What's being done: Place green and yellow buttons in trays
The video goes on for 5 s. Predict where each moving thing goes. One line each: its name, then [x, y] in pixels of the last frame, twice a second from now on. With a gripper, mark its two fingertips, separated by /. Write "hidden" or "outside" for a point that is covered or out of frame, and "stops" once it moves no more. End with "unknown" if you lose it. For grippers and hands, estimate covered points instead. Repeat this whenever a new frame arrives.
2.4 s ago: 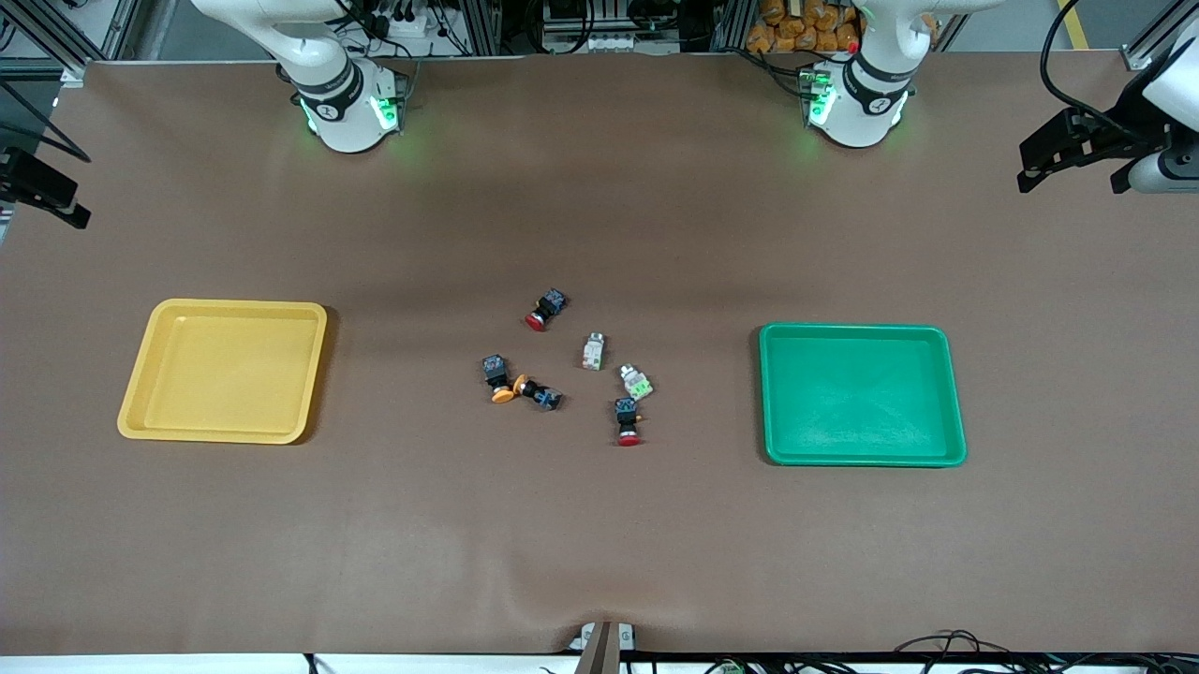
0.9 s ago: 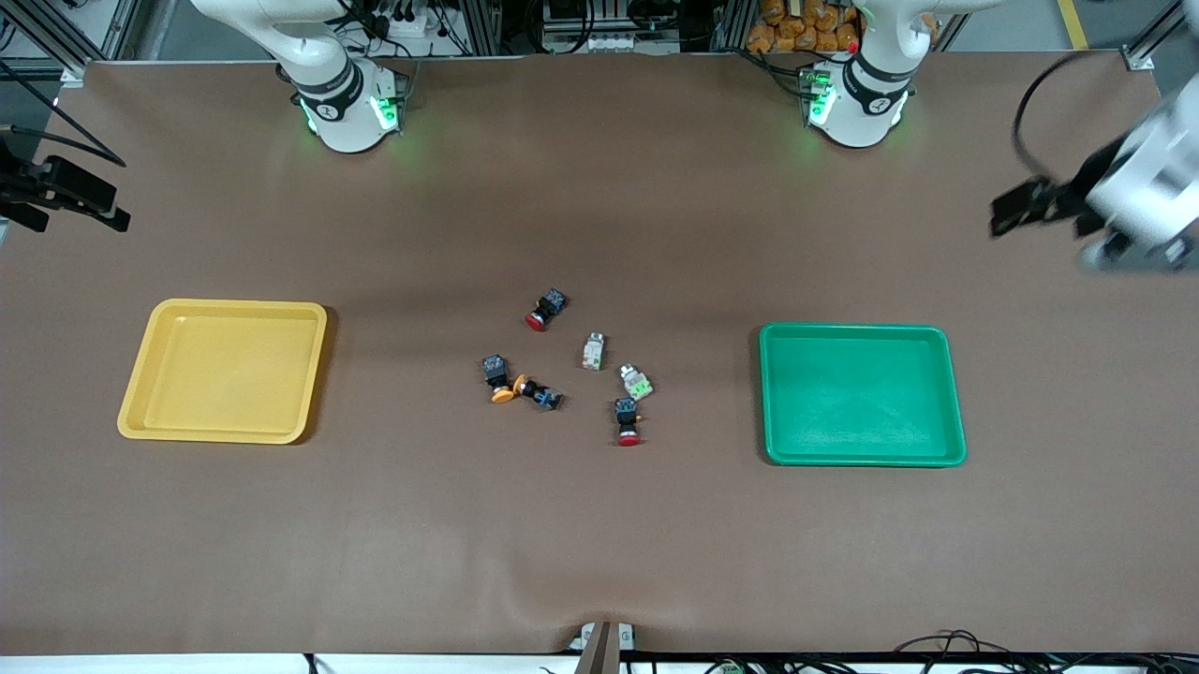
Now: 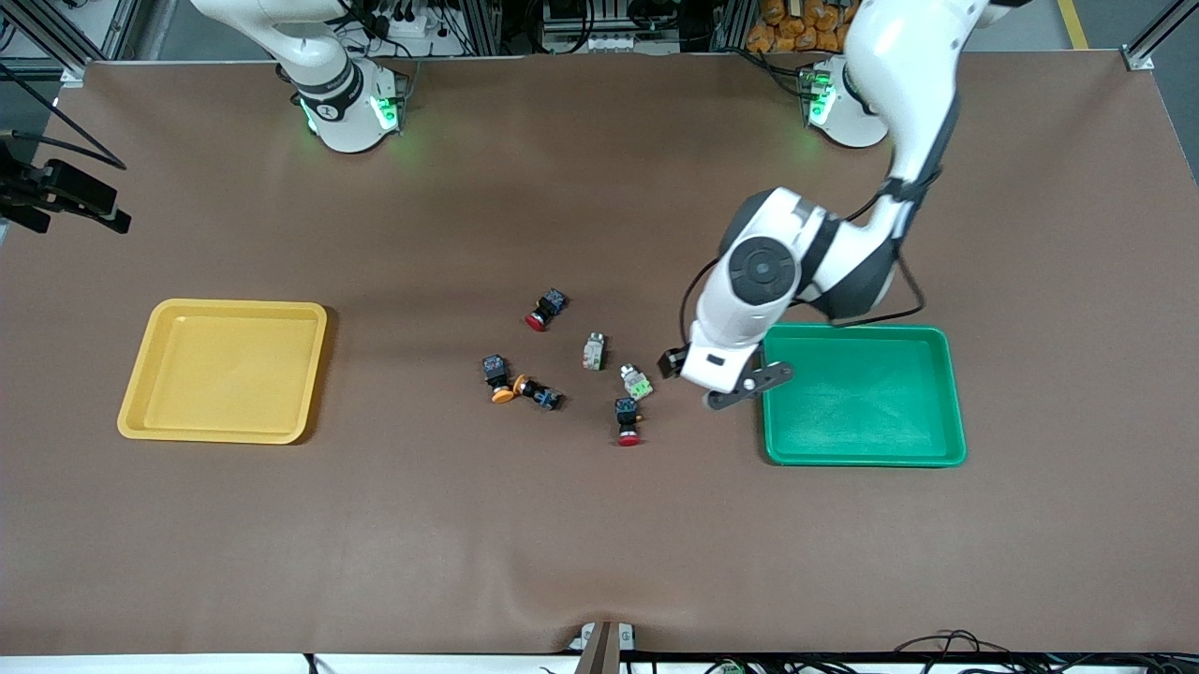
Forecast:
white button with green cap: [635, 382] [635, 382] hidden hidden hidden hidden hidden [739, 384] [850, 399] [879, 407] [882, 408]
robot's left gripper: [674, 374]/[723, 353] [632, 401]/[679, 381] [615, 404]/[661, 387] [608, 398]/[655, 384] [614, 385]/[653, 373] [619, 379]/[643, 371] [640, 380]/[654, 374] [745, 385]/[761, 378] [834, 388]/[848, 378] [869, 402]/[882, 391] [876, 409]/[888, 398]
robot's right gripper: [52, 227]/[126, 227] [50, 227]/[122, 228] [78, 249]/[146, 249] [114, 273]/[178, 273] [170, 305]/[231, 302] [233, 326]/[289, 325] [302, 343]/[357, 342] [362, 365]/[415, 360] [401, 384]/[451, 378] [437, 383]/[486, 381] [456, 372]/[504, 372]

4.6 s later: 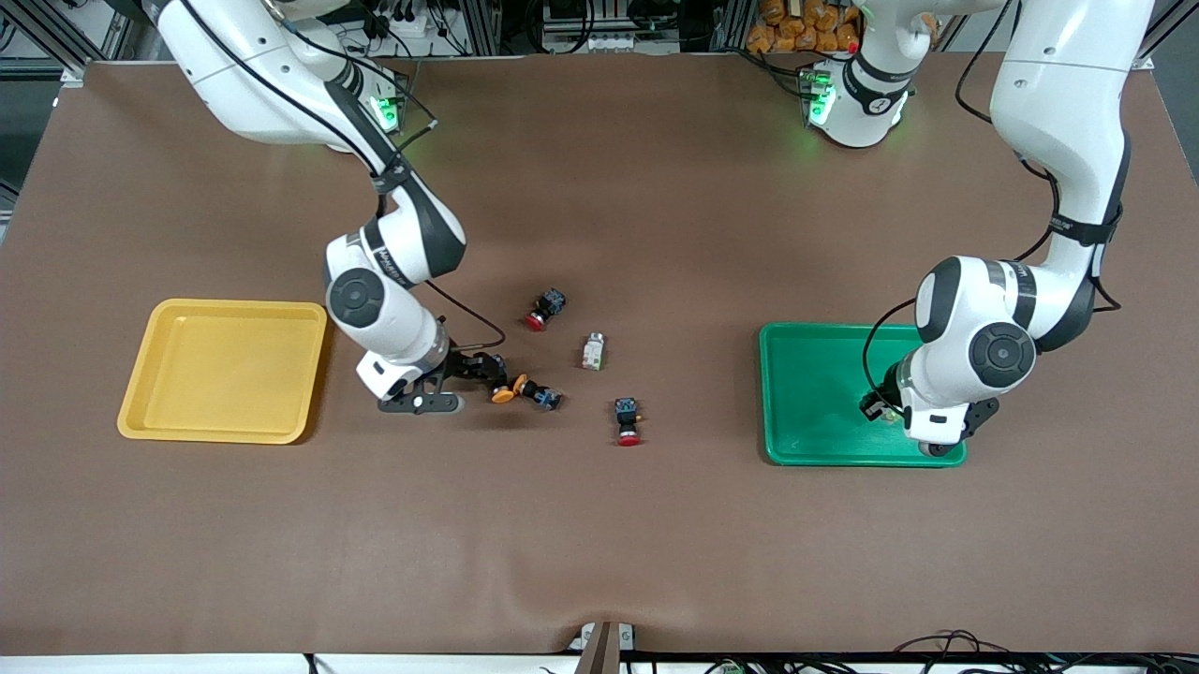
black button with yellow cap: [497, 378] [497, 378] [497, 378] [493, 378] [436, 370] [359, 366] [285, 363] [216, 359] [208, 362] stops
robot's left gripper: [870, 402]/[883, 392] [876, 409]/[888, 398] [875, 427]/[910, 394] [832, 416]/[876, 387] [729, 383]/[779, 362] [618, 350]/[670, 343] [562, 366]/[613, 367] [560, 363]/[609, 369] [572, 363]/[602, 367] [580, 364]/[597, 366] [673, 386]/[693, 387]
robot's right gripper: [440, 382]/[489, 380] [458, 370]/[506, 370] [472, 373]/[504, 373] [477, 374]/[499, 375] [425, 362]/[449, 365] [355, 356]/[381, 359] [255, 356]/[281, 355] [201, 351]/[228, 351] [214, 355]/[235, 354] [190, 362]/[212, 359] [189, 362]/[212, 359]

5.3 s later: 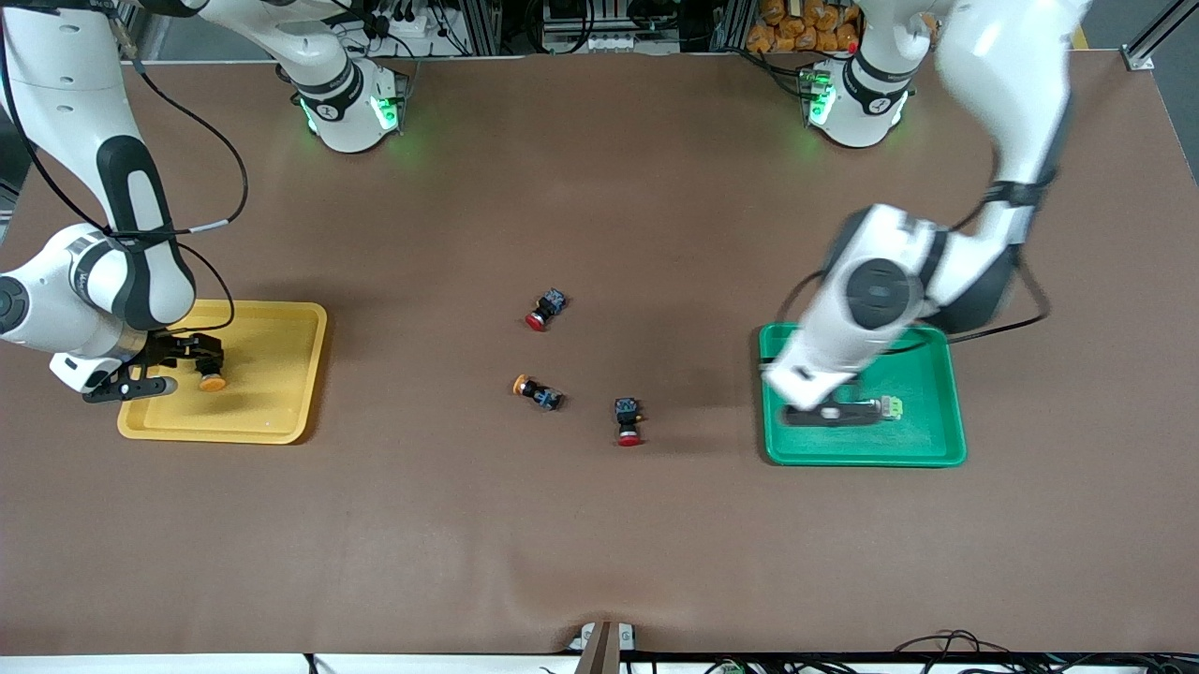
robot's left gripper: [782, 386]/[802, 385] [882, 377]/[902, 376] [892, 377]/[910, 376] [886, 381]/[904, 381] [893, 379]/[945, 380] [915, 351]/[981, 353] [980, 326]/[1055, 324] [1018, 293]/[1099, 287] [1031, 278]/[1113, 271] [1035, 273]/[1119, 266] [1010, 262]/[1097, 257]
robot's right gripper: [177, 362]/[219, 356] [179, 357]/[225, 348] [207, 349]/[252, 348] [267, 341]/[312, 352] [335, 351]/[381, 362] [399, 372]/[447, 374] [460, 407]/[507, 401] [492, 416]/[539, 405] [513, 407]/[559, 394] [529, 399]/[574, 386] [531, 403]/[567, 392]

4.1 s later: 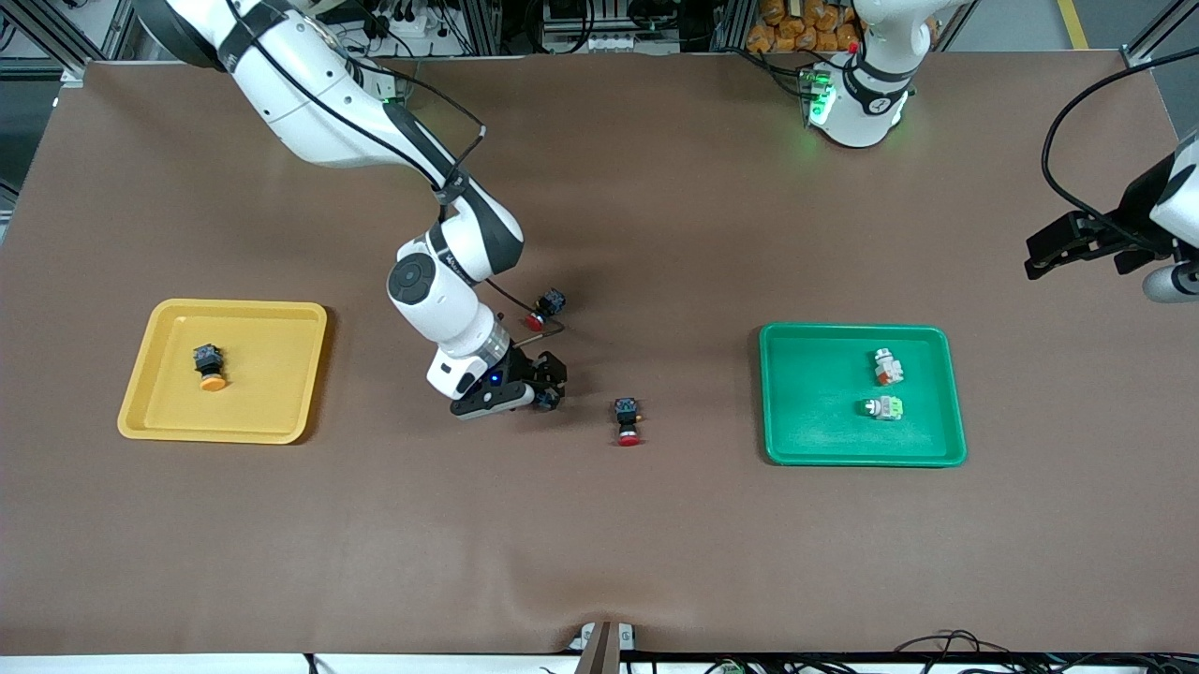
black button with yellow cap: [538, 391] [536, 392] [535, 393] [511, 390] [454, 381] [398, 374] [347, 371] [296, 367] [260, 363] [275, 356] [279, 354]
robot's left gripper: [1033, 274]/[1115, 267] [1029, 273]/[1113, 267] [1014, 259]/[1101, 254] [1014, 250]/[1098, 244] stops
robot's right gripper: [516, 405]/[562, 392] [529, 400]/[573, 387] [534, 405]/[562, 397] [529, 415]/[551, 409] [467, 404]/[490, 400] [391, 374]/[414, 373] [306, 356]/[329, 359] [257, 362]/[280, 366] [248, 376]/[270, 379] [234, 376]/[278, 383] [218, 346]/[268, 352]

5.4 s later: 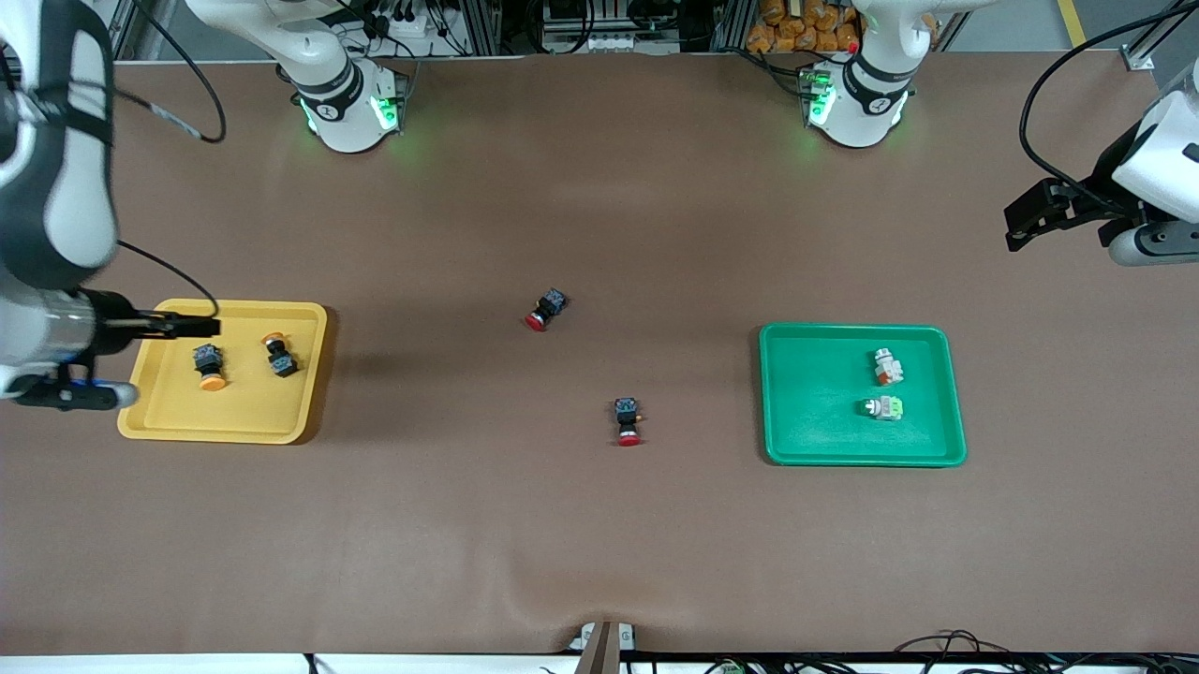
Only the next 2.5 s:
robot's right gripper: [161, 324]/[219, 327] [125, 326]/[186, 319] [86, 265]/[156, 271] [67, 231]/[133, 246] [46, 225]/[118, 235] [38, 223]/[112, 232]

